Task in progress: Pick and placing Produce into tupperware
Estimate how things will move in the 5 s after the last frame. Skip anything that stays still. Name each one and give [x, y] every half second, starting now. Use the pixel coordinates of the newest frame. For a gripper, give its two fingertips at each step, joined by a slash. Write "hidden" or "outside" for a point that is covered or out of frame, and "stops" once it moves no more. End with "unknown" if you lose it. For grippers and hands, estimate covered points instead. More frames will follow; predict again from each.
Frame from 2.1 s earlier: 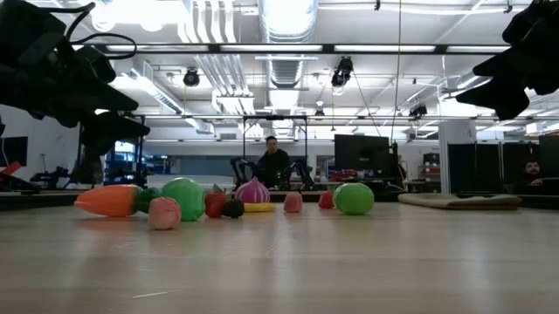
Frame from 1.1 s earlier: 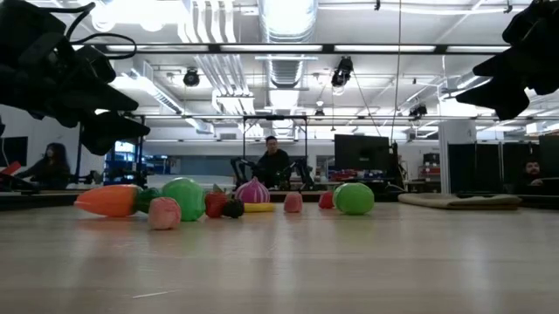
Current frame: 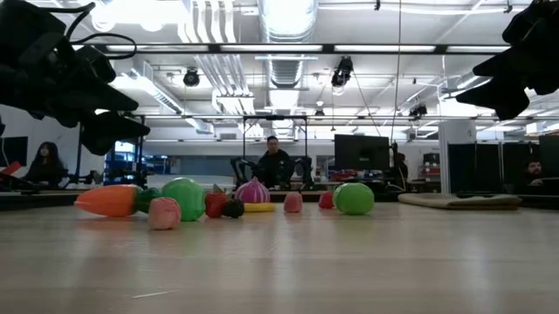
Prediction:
robot's left gripper: [144, 141]/[134, 121] [144, 141]/[134, 121] [144, 141]/[134, 121] [144, 141]/[134, 121] [144, 141]/[134, 121] [144, 141]/[134, 121] [144, 141]/[134, 121] [144, 141]/[134, 121] [144, 141]/[134, 121] [144, 141]/[134, 121] [148, 130]/[141, 104]
robot's right gripper: [472, 75]/[456, 100] [472, 75]/[456, 100] [472, 75]/[456, 100] [472, 75]/[456, 100] [472, 75]/[456, 100] [472, 75]/[456, 100] [472, 75]/[456, 100] [471, 75]/[456, 100] [469, 71]/[454, 97] outside/[446, 22] outside

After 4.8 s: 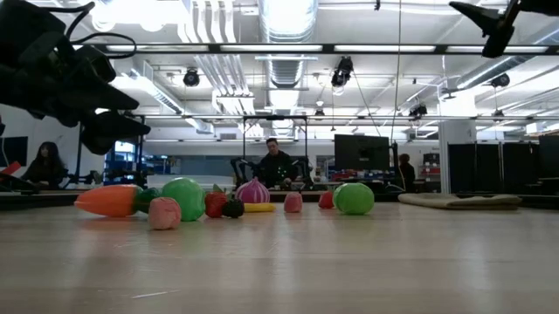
robot's left gripper: [144, 139]/[135, 120] [151, 118]/[148, 85] [150, 127]/[149, 94] stops
robot's right gripper: outside/[447, 3] outside outside [439, 35]/[458, 50] [403, 92]/[415, 96] [361, 142]/[349, 140] [333, 170]/[321, 164] [337, 199]/[325, 193] [333, 201]/[324, 195] [337, 208]/[328, 203] [335, 208]/[328, 203]

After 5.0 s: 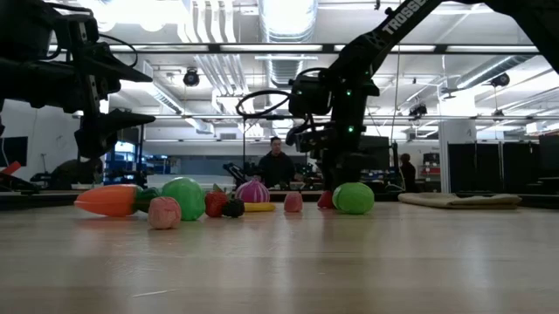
red toy strawberry: [327, 200] [321, 194] [259, 134] [247, 132] [263, 113] [279, 88] [281, 67] [274, 41] [271, 37] stops
robot's left gripper: [151, 129]/[151, 97] [151, 129]/[151, 97] [152, 126]/[152, 94] [153, 124]/[152, 91] [169, 99]/[172, 69] [199, 95]/[202, 74] [219, 75]/[223, 74] [241, 44]/[242, 50] [250, 28]/[252, 38] [259, 27]/[262, 36] [271, 35]/[275, 45]
robot's right gripper: [335, 208]/[328, 203] [324, 198]/[321, 195] [256, 137]/[260, 139] [237, 136]/[243, 139] [258, 106]/[262, 111] [285, 89]/[289, 97] [283, 61]/[287, 74] [274, 36]/[278, 50] [270, 31]/[275, 46] stops

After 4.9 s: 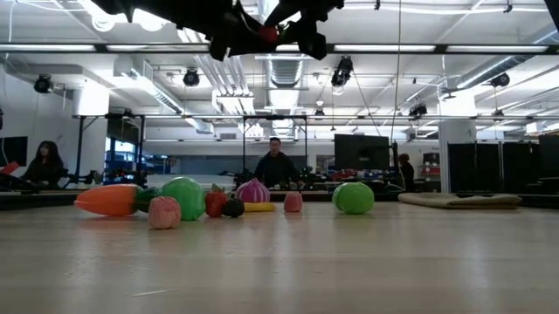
red toy strawberry: [269, 34] [270, 34] [270, 35] [255, 46] [202, 96] [178, 137] [182, 159] hidden hidden hidden hidden
robot's left gripper: [270, 36]/[274, 47] [270, 36]/[273, 43] [269, 40]/[271, 45] [260, 49]/[262, 55] [190, 94]/[195, 96] [164, 147]/[170, 147] [179, 165]/[186, 164] [183, 175]/[191, 174] [208, 95]/[213, 88] [200, 48]/[203, 38] [201, 70]/[204, 60]
robot's right gripper: [268, 28]/[273, 44] [268, 29]/[273, 45] [268, 29]/[273, 47] [279, 28]/[288, 57] [302, 39]/[314, 66] [308, 50]/[321, 73] [307, 52]/[321, 74] [307, 53]/[320, 74] [356, 80]/[358, 92] [372, 145]/[366, 145] [374, 173]/[359, 167]

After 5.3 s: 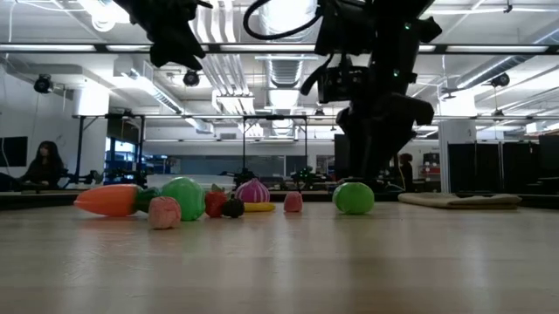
light green toy cabbage: [354, 199] [354, 199] [353, 199] [344, 191] [312, 147] [264, 70] [241, 51] [238, 40] [238, 37] [241, 42] [245, 48]
robot's left gripper: [200, 68]/[203, 59] [200, 67]/[203, 57] [200, 67]/[203, 57] [200, 67]/[203, 57] [198, 71]/[201, 61] [194, 78]/[196, 70] [210, 67]/[210, 67] [223, 42]/[224, 48] [228, 39]/[233, 42] [227, 37]/[233, 36] [228, 50]/[235, 52]
robot's right gripper: [367, 181]/[353, 176] [361, 196]/[349, 189] [361, 207]/[350, 197] [353, 205]/[347, 198] [304, 141]/[307, 142] [256, 67]/[265, 81] [236, 41]/[245, 62] [232, 28]/[241, 51] [231, 26]/[240, 49] [236, 35]/[245, 56] [238, 38]/[247, 58]

